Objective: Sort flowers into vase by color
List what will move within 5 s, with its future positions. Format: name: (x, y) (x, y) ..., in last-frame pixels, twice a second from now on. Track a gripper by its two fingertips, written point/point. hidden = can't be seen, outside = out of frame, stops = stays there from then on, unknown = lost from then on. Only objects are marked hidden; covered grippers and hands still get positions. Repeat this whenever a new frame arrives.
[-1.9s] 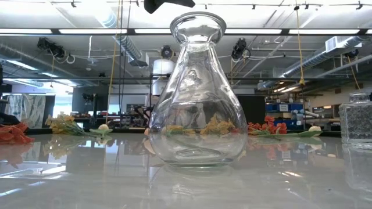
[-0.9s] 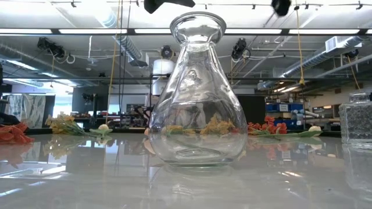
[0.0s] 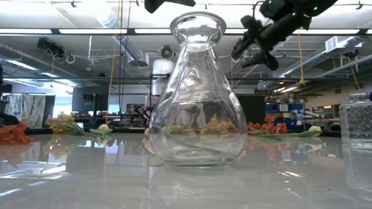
red-orange flower sprig: (269, 129) (269, 129) (269, 129) (269, 129) (269, 129) (269, 129) (269, 129) (265, 129) (260, 125) (254, 105) (243, 77)
robot's right gripper: (234, 55)/(241, 66) (243, 82)/(252, 90) (252, 98)/(261, 104) (256, 110)/(266, 115) (261, 117)/(272, 121) (259, 127)/(271, 131) (262, 130)/(271, 132) (267, 133)/(270, 134) (265, 128)/(266, 128) (258, 103)/(258, 103) (247, 80)/(247, 80)

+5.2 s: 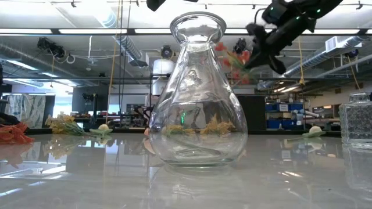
red-orange flower sprig: (237, 63) (238, 27) hidden hidden hidden hidden hidden hidden hidden hidden hidden
robot's right gripper: (245, 66)/(245, 67) (252, 16)/(252, 16) outside outside outside outside outside outside outside outside outside

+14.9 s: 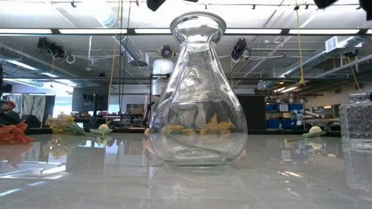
robot's right gripper: outside outside outside outside outside (246, 11)/(253, 14) (250, 35)/(258, 38) (266, 47)/(276, 48) (267, 45)/(276, 46) (293, 58)/(304, 58) (284, 85)/(297, 86)

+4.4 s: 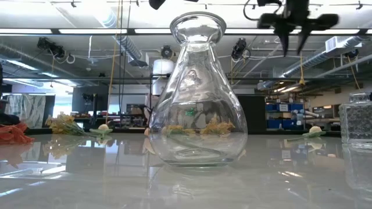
cream rosebud with green stem: (311, 134) (311, 134) (311, 134) (311, 134) (311, 134) (311, 134) (312, 134) (308, 132) (283, 104) (264, 62) (277, 31)
robot's right gripper: (288, 54)/(299, 54) (282, 79)/(295, 80) (299, 101)/(311, 101) (300, 118)/(312, 120) (305, 129)/(317, 131) (299, 136)/(311, 138) (304, 137)/(310, 137) (300, 133)/(300, 133) (280, 105)/(280, 105) (269, 68)/(269, 68) (289, 44)/(289, 44)

